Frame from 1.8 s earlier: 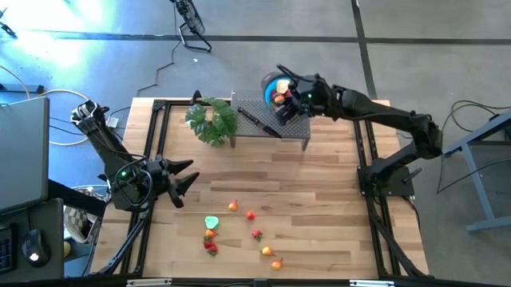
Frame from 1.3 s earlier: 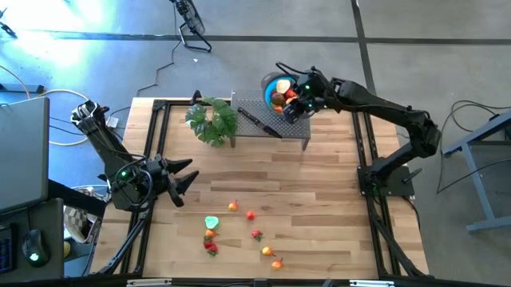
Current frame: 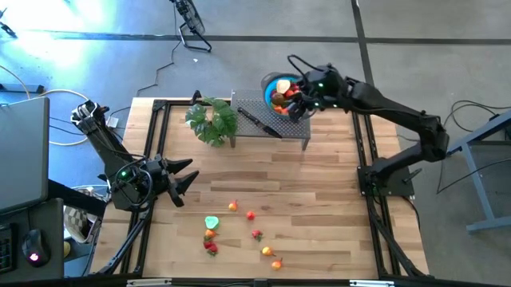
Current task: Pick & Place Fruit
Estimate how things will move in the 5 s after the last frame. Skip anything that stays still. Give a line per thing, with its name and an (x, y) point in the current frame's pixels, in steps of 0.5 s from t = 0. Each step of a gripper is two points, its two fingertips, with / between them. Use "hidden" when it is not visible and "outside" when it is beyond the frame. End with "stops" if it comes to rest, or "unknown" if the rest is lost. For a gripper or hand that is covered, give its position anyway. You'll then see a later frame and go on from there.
robot's left gripper: (193, 161)/(199, 172) (198, 170)/(202, 182) (207, 191)/(208, 206) (221, 205)/(222, 219) (234, 200)/(237, 213) (244, 207)/(246, 220) (250, 210)/(253, 223) stops
robot's right gripper: (284, 102)/(289, 98) (296, 111)/(298, 109) (303, 143)/(303, 143) (312, 149)/(312, 149) (314, 153)/(314, 152) (317, 151)/(317, 151) stops

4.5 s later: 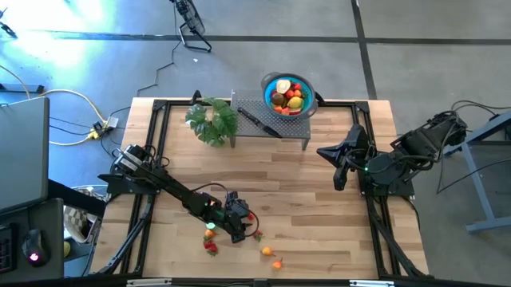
small red fruit: (250, 215) (250, 215) (251, 217) (257, 219) (267, 195) (276, 155) (269, 112) (267, 91) (268, 85) (274, 91) (274, 90)
robot's left gripper: (250, 212)/(252, 225) (250, 212)/(252, 225) (251, 215)/(252, 222) (258, 218)/(259, 225) (267, 195)/(269, 201) (277, 155)/(280, 159) (269, 104)/(273, 108) (268, 92)/(272, 96) (269, 87)/(272, 89) (272, 92)/(276, 94) (271, 89)/(277, 93)
robot's right gripper: (318, 151)/(318, 151) (318, 151)/(318, 151) (318, 151)/(318, 151) (317, 156)/(318, 156) (324, 155)/(324, 155) (326, 141)/(326, 141) (327, 114)/(327, 114) (326, 102)/(326, 102) (325, 98)/(325, 98) stops

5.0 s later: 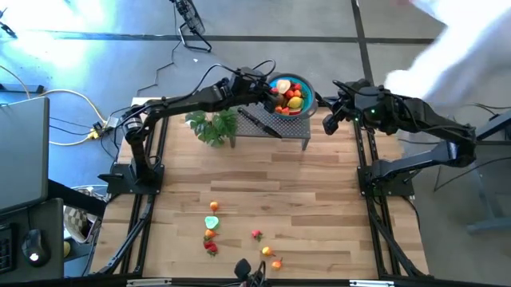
robot's left gripper: (271, 89)/(277, 93) (270, 87)/(278, 92) (268, 100)/(272, 104) (262, 143)/(263, 144) (235, 179)/(236, 179) (218, 196)/(219, 196) (205, 198)/(212, 200) (195, 201)/(214, 205) (196, 202)/(214, 206) (199, 206)/(215, 210) (202, 201)/(218, 205)
robot's right gripper: (323, 100)/(323, 100) (323, 100)/(323, 100) (320, 104)/(320, 104) (318, 104)/(318, 104) (312, 103)/(312, 103) (304, 111)/(304, 111) stops

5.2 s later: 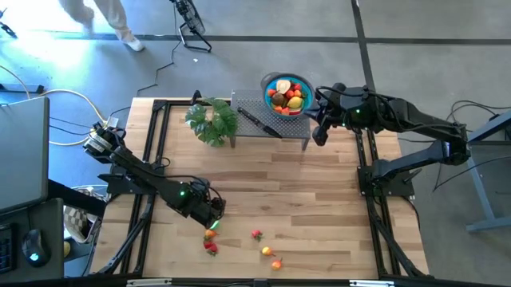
robot's left gripper: (202, 202)/(218, 205) (203, 202)/(219, 205) (205, 204)/(221, 205) (211, 209)/(227, 210) (209, 208)/(224, 207) (208, 205)/(223, 203) stops

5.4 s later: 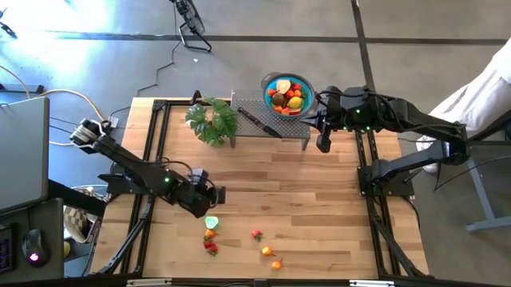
yellow-orange cherry: hidden (232, 171) (231, 160) (240, 153) (242, 154) (244, 155) (251, 157) stops
robot's left gripper: (218, 196)/(224, 196) (235, 169)/(238, 172) (235, 156)/(238, 163) (244, 150)/(246, 157) (246, 150)/(248, 158) (248, 152)/(250, 159) (259, 154)/(261, 163) stops
robot's right gripper: (301, 121)/(301, 121) (297, 129)/(297, 129) (291, 145)/(290, 145) (274, 156)/(274, 155) (263, 170)/(263, 170) (260, 173)/(260, 173) (263, 177)/(262, 175) (267, 182)/(261, 174) (264, 177)/(260, 171) (263, 174)/(260, 168) (260, 171)/(257, 167)

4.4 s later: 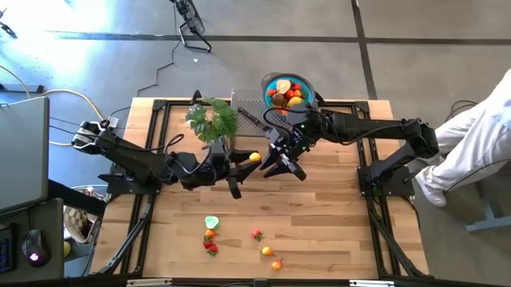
yellow-orange cherry: (255, 157) (255, 157) (255, 157) (255, 158) (256, 144) (270, 110) (288, 89) (294, 87) stops
robot's left gripper: (259, 153)/(262, 161) (258, 153)/(262, 161) (258, 153)/(262, 161) (258, 153)/(262, 162) (254, 139)/(260, 152) (251, 131)/(258, 143) (251, 131)/(258, 143) (252, 131)/(258, 143) (252, 131)/(258, 143) (252, 134)/(259, 146) (254, 138)/(257, 143)
robot's right gripper: (265, 176)/(261, 170) (261, 172)/(257, 166) (258, 168)/(258, 168) (259, 169)/(259, 169) (259, 157)/(259, 157) (267, 115)/(267, 115) (293, 92)/(293, 92) (297, 94)/(297, 93) (298, 93)/(303, 87) (298, 98)/(300, 92) (299, 110)/(299, 110)

